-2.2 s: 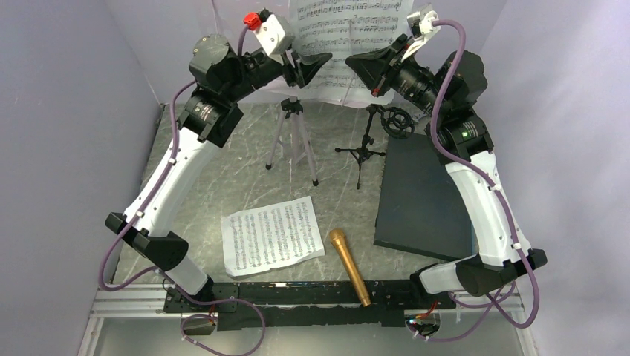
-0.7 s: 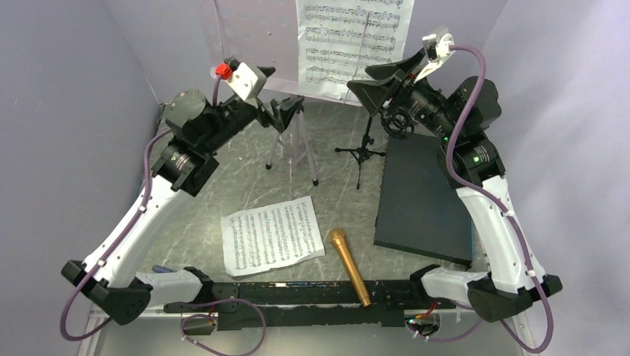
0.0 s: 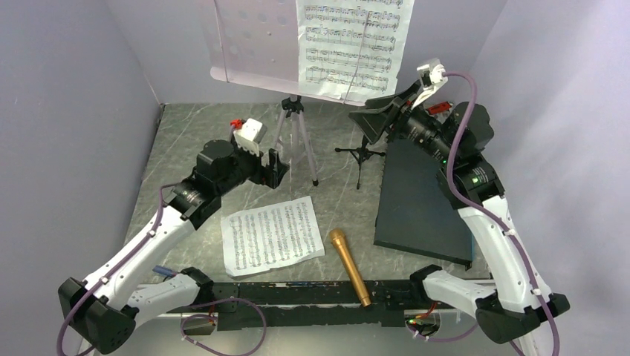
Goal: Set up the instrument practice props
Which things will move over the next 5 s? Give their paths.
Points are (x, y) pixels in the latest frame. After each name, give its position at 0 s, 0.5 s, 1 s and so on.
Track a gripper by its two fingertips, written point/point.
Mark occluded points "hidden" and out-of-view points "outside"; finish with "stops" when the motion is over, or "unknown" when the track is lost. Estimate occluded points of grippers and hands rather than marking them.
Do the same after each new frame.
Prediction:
lilac tripod music stand: (301, 69) (300, 68) (301, 66) (302, 65) (301, 66) (301, 66) (301, 66) (304, 64) (298, 58) stops
flat sheet music page: (352, 49) (352, 48) (356, 46) (358, 45) (355, 46) (355, 46) (355, 46) (358, 45) (349, 39) (338, 37) (342, 41)
robot's left gripper: (264, 153)/(288, 166) (262, 167)/(286, 176) (260, 171)/(284, 179) (258, 172)/(282, 180) (258, 177)/(281, 184) (256, 200)/(279, 201) (256, 185)/(279, 187) (259, 137)/(274, 139) (275, 123)/(286, 128) (282, 123)/(285, 125) (285, 118)/(286, 119)
robot's right gripper: (351, 112)/(366, 101) (346, 92)/(364, 84) (348, 79)/(368, 72) (349, 73)/(372, 67) (357, 84)/(384, 76) (365, 120)/(390, 109) (344, 153)/(364, 143) (317, 160)/(335, 150) (303, 142)/(322, 135) (294, 132)/(299, 130) (295, 127)/(296, 126)

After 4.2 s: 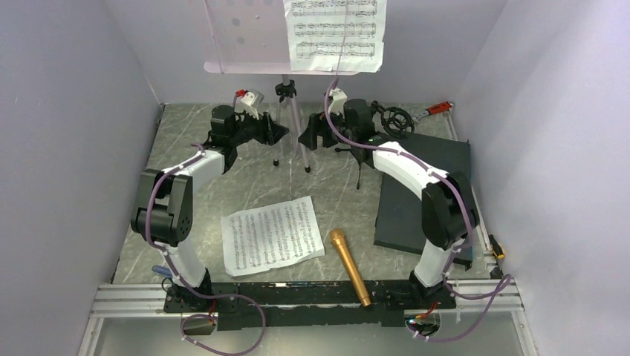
lilac tripod music stand: (288, 54) (292, 55) (296, 57) (296, 61) (294, 66) (292, 69) (291, 72) (290, 72) (289, 72) (297, 70) (306, 67)
flat sheet music page: (336, 34) (340, 38) (345, 43) (347, 45) (347, 48) (348, 50) (351, 50) (351, 49) (350, 49) (357, 48) (364, 46)
robot's left gripper: (278, 124)/(288, 130) (279, 118)/(280, 119) (288, 120)/(289, 121) (281, 131)/(283, 132) (275, 144)/(277, 145) (270, 155)/(272, 156) (270, 160)/(273, 161) (270, 162)/(273, 162) (270, 162)/(274, 163) (259, 178)/(279, 183) (257, 178)/(281, 185)
robot's right gripper: (298, 139)/(316, 133) (289, 126)/(291, 125) (296, 130)/(298, 128) (297, 140)/(299, 139) (302, 153)/(305, 152) (308, 161)/(311, 159) (312, 163)/(315, 161) (312, 162)/(315, 160) (312, 163)/(315, 161) (320, 158)/(323, 156) (321, 157)/(325, 155)

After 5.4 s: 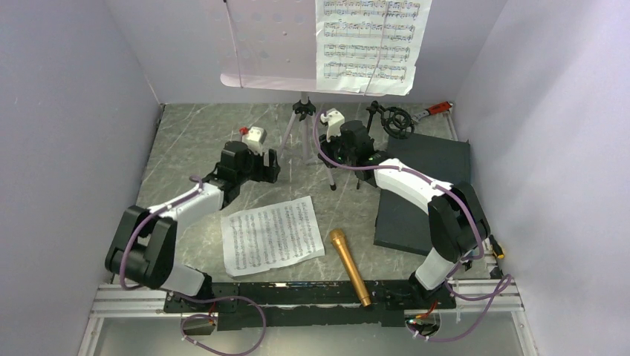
creased sheet music page: (272, 236) (272, 236) (272, 236) (272, 236) (272, 236) (272, 236) (272, 236) (268, 237) (266, 236) (281, 225) (300, 239)
robot's left gripper: (258, 163)/(280, 169) (275, 157)/(287, 163) (280, 159)/(282, 161) (283, 167)/(286, 169) (275, 174)/(287, 181) (254, 178)/(277, 184) (225, 218)/(249, 208) (226, 235)/(245, 219) (230, 231)/(248, 215) (232, 209)/(253, 201) (253, 176)/(268, 191)
robot's right gripper: (321, 157)/(325, 155) (321, 157)/(325, 155) (330, 173)/(337, 169) (331, 179)/(344, 173) (332, 179)/(354, 170) (323, 210)/(344, 200) (307, 225)/(325, 219) (295, 217)/(306, 216) (300, 217)/(301, 217) (312, 198)/(312, 198) (320, 204)/(320, 204)

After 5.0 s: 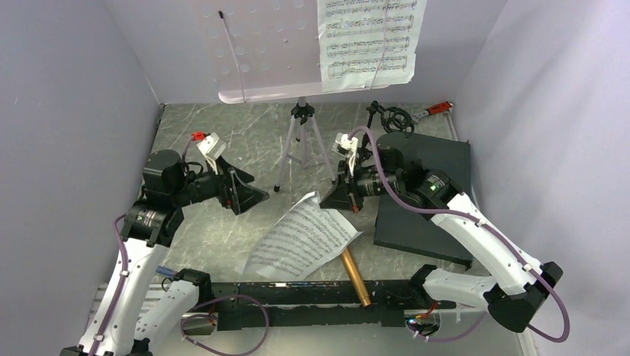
creased sheet music page: (301, 241) (289, 237) (278, 234) (274, 225) (269, 192) (272, 159) (278, 158) (286, 155) (296, 125) (305, 86) (309, 63)
robot's left gripper: (254, 178)/(268, 193) (265, 194)/(267, 216) (266, 196)/(269, 213) (270, 205)/(270, 205) (258, 179)/(258, 179) (248, 154)/(248, 154) (251, 152)/(251, 152) (249, 146)/(259, 165) (234, 132)/(255, 148) (232, 100)/(255, 107) (226, 75)/(247, 78)
robot's right gripper: (320, 204)/(320, 204) (310, 192)/(310, 192) (305, 191)/(305, 191) (301, 188)/(302, 187) (315, 177)/(332, 158) (299, 176)/(311, 158) (293, 169)/(293, 160) (296, 159)/(296, 159) (321, 124)/(321, 124) (320, 81)/(320, 81) (325, 54)/(325, 54)

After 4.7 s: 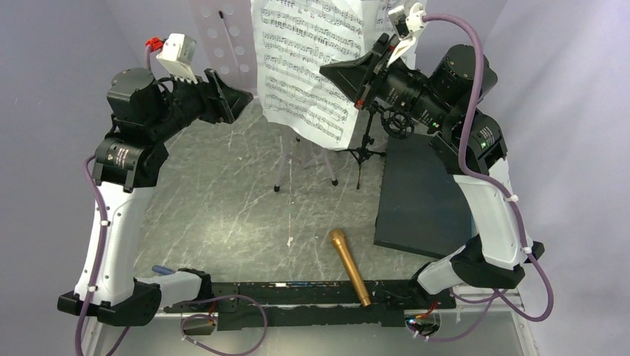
creased sheet music page: (310, 67) (308, 59) (305, 52) (296, 50) (286, 50) (274, 51) (269, 52) (274, 53) (280, 55) (276, 55) (269, 54)
robot's left gripper: (230, 90)/(251, 94) (230, 67)/(247, 69) (236, 59)/(246, 61) (241, 59)/(242, 59) (241, 61)/(241, 61) (238, 63)/(238, 63) (240, 63)/(240, 63) (239, 63)/(239, 63) (238, 64)/(238, 64) (238, 64)/(238, 64) (242, 68)/(242, 68)
robot's right gripper: (322, 66)/(322, 66) (322, 48)/(322, 48) (316, 40)/(316, 40) (308, 39)/(309, 39) (299, 39)/(299, 38) (293, 34)/(293, 34) (279, 39)/(279, 39) (271, 39)/(273, 38) (273, 60)/(288, 50) (302, 53)/(305, 51) (284, 39)/(284, 39)

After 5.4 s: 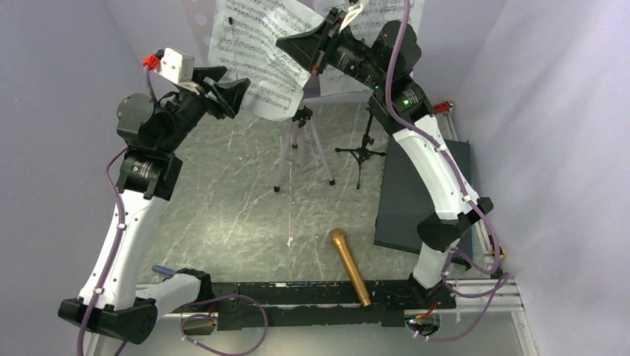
creased sheet music page: (264, 53) (262, 54) (266, 55) (265, 59) (261, 59) (252, 56) (245, 54) (241, 54) (245, 53) (235, 49) (230, 50)
robot's left gripper: (226, 68)/(248, 79) (188, 79)/(218, 86) (213, 91)/(225, 93) (214, 99)/(214, 99) (213, 102)/(213, 102) (210, 98)/(210, 98) (212, 103)/(212, 103) (211, 100)/(211, 100) (210, 96)/(210, 96) (209, 100)/(209, 100) (211, 103)/(214, 102)
robot's right gripper: (277, 40)/(279, 39) (276, 47)/(279, 44) (282, 49)/(286, 46) (279, 62)/(288, 55) (280, 73)/(297, 61) (286, 64)/(299, 56) (282, 47)/(289, 43) (275, 50)/(290, 39) (276, 63)/(280, 61) (275, 52)/(275, 52) (271, 48)/(272, 47)

